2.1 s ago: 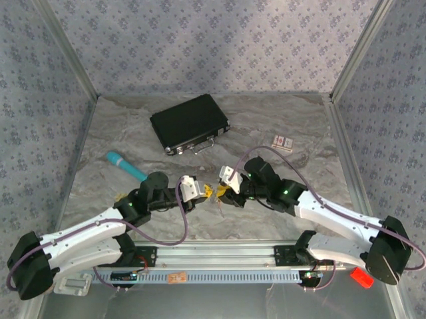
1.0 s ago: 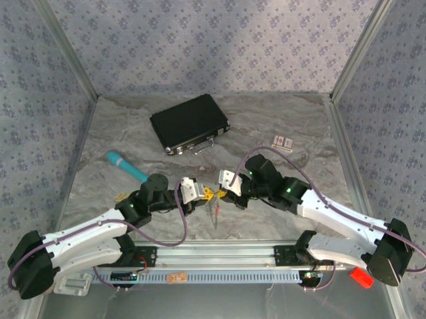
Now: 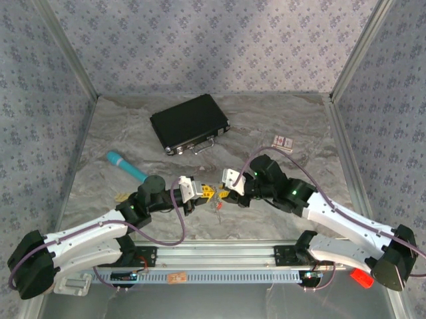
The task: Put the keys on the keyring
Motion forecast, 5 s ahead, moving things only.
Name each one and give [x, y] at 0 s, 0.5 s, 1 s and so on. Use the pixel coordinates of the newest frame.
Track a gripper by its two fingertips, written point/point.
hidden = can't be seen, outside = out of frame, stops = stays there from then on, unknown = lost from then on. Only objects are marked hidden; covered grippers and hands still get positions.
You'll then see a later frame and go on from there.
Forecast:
robot's right gripper: [219, 194]/[220, 189] [216, 193]/[216, 188] [215, 193]/[215, 192] [217, 193]/[217, 193] [213, 194]/[213, 194] [217, 194]/[218, 187] [214, 194]/[214, 191] [213, 193]/[213, 193] [213, 195]/[213, 190] [216, 196]/[217, 189] [213, 197]/[214, 191]

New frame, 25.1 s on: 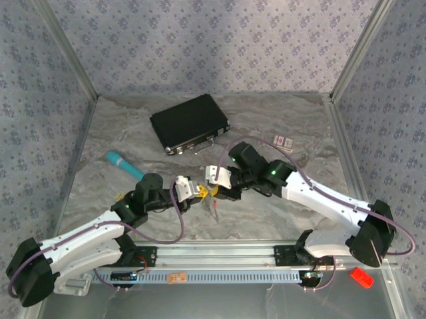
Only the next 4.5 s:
metal keyring plate: [211, 207] [208, 209] [206, 211] [206, 208] [206, 205] [210, 207] [212, 205] [212, 199] [200, 186] [179, 184]
red-headed key: [214, 203] [213, 205] [212, 207] [211, 206] [211, 205] [214, 205] [218, 201] [221, 195] [210, 191] [194, 188]
robot's left gripper: [207, 192]/[207, 192] [207, 192]/[207, 192] [208, 193]/[208, 193] [208, 192]/[208, 192] [208, 191]/[208, 191] [208, 191]/[208, 191] [207, 191]/[207, 191] [198, 174]/[209, 198] [139, 156]/[165, 163] [120, 160]/[148, 160]
robot's right gripper: [212, 193]/[212, 188] [212, 192]/[212, 191] [211, 195]/[211, 192] [214, 200]/[215, 193] [211, 200]/[212, 192] [211, 194]/[211, 193] [214, 189]/[214, 188] [216, 185]/[216, 185] [190, 178]/[191, 178] [197, 176]/[197, 176]

